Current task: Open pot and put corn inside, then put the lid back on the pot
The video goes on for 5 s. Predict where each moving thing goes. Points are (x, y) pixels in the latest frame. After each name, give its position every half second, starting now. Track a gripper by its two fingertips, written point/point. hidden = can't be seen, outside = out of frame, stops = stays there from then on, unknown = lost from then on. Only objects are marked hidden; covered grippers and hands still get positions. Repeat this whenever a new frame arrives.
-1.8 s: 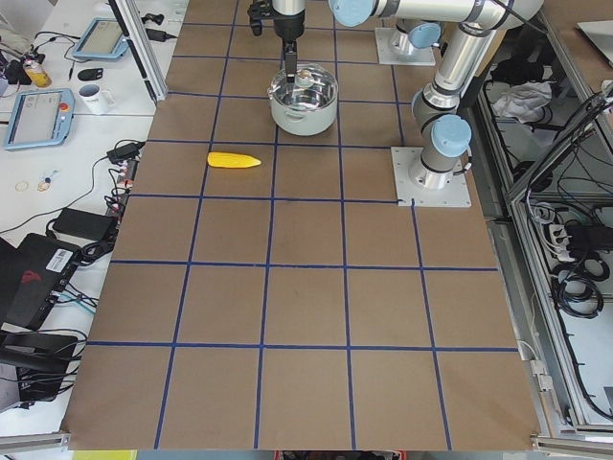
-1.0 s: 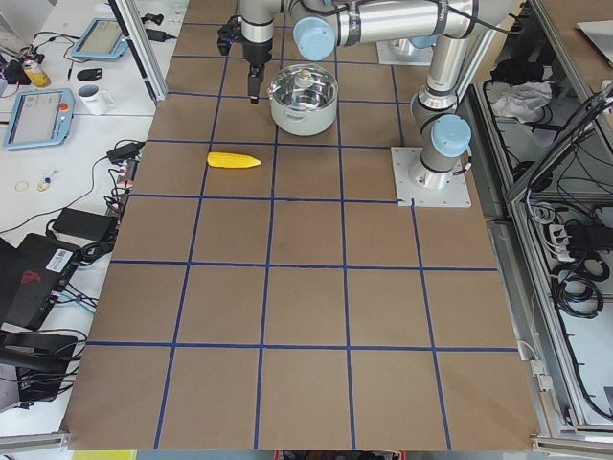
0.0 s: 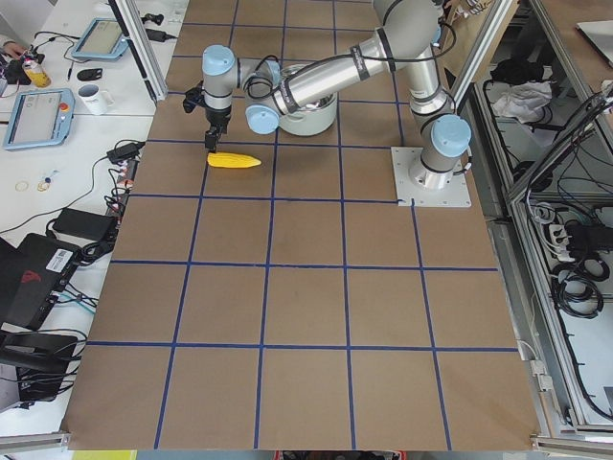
yellow corn cob: (233, 160) (233, 160) (233, 160) (233, 160) (233, 160) (234, 158) (241, 145) (254, 125) (268, 109) (275, 101) (277, 100)
robot's left gripper: (214, 154)/(223, 136) (217, 162)/(226, 144) (219, 164)/(226, 145) (222, 168)/(229, 149) (224, 172)/(230, 153) (225, 168)/(228, 159) (230, 155)/(233, 146) (247, 133)/(250, 126) (261, 116)/(263, 109) (268, 108)/(270, 101) (271, 107)/(273, 99)
robot's right gripper: outside outside outside outside outside outside outside outside outside (275, 6)/outside (283, 43)/(286, 30)

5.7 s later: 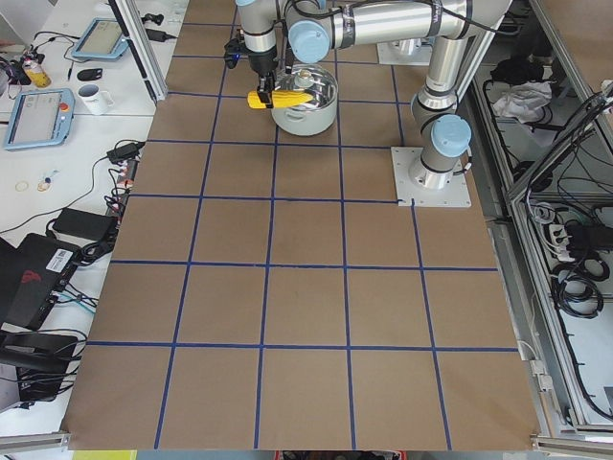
yellow corn cob: (279, 99) (278, 99) (277, 100) (277, 101) (278, 101) (279, 96) (281, 91) (283, 85) (291, 77) (298, 73) (304, 79)
glass pot lid: (304, 85) (304, 85) (304, 85) (304, 85) (304, 83) (303, 66) (303, 50) (303, 37) hidden hidden hidden
robot's left gripper: (270, 109)/(272, 101) (269, 110)/(271, 102) (269, 110)/(271, 103) (269, 111)/(271, 103) (269, 112)/(271, 104) (269, 111)/(271, 104) (269, 109)/(271, 101) (275, 90)/(277, 83) (283, 75)/(284, 68) (292, 83)/(293, 75) (297, 86)/(299, 79)
robot's right gripper: (288, 74)/(292, 59) (294, 84)/(297, 70) (301, 85)/(302, 71) (303, 84)/(305, 72) (304, 84)/(305, 75) (304, 83)/(305, 75) (297, 61)/(299, 53) (290, 24)/(293, 17) outside outside outside

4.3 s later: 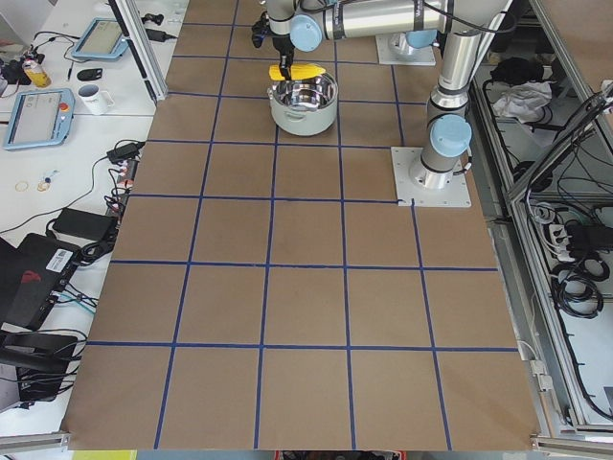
yellow corn cob: (296, 72) (304, 76) (304, 85) (304, 93) (303, 99) stops
glass pot lid: hidden hidden hidden hidden hidden hidden hidden (305, 11) (306, 34) (306, 52) (307, 70)
robot's left gripper: (289, 81)/(290, 74) (297, 84)/(298, 77) (298, 89)/(299, 82) (297, 91)/(299, 81) (291, 92)/(296, 75) (269, 79)/(272, 60) (261, 83)/(264, 64) (263, 81)/(265, 63) (259, 77)/(263, 59) (267, 79)/(270, 61) (268, 75)/(271, 55)
robot's right gripper: outside outside outside outside outside outside outside (300, 4)/outside (304, 32)/(307, 24) (307, 60)/(309, 51) (307, 71)/(309, 63)

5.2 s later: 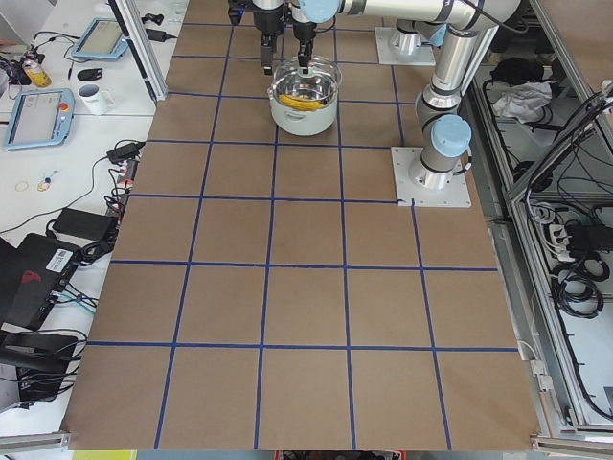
robot's left gripper: (268, 75)/(272, 55) (269, 75)/(272, 55) (269, 76)/(273, 55) (269, 76)/(273, 56) (270, 78)/(274, 57) (271, 76)/(275, 55) (277, 69)/(281, 49) (284, 64)/(287, 44) stops
robot's right gripper: (306, 73)/(308, 65) (304, 76)/(306, 68) (303, 78)/(306, 69) (302, 80)/(305, 72) (302, 81)/(304, 73) (302, 82)/(305, 74) (302, 83)/(305, 74) (304, 84)/(307, 76) (305, 84)/(307, 76) (304, 84)/(307, 72) (297, 68)/(303, 54)

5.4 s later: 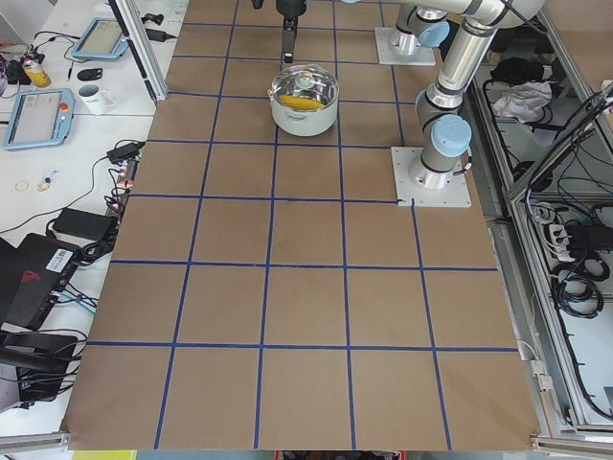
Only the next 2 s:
robot's right gripper: (291, 25)/(297, 13) outside outside stops

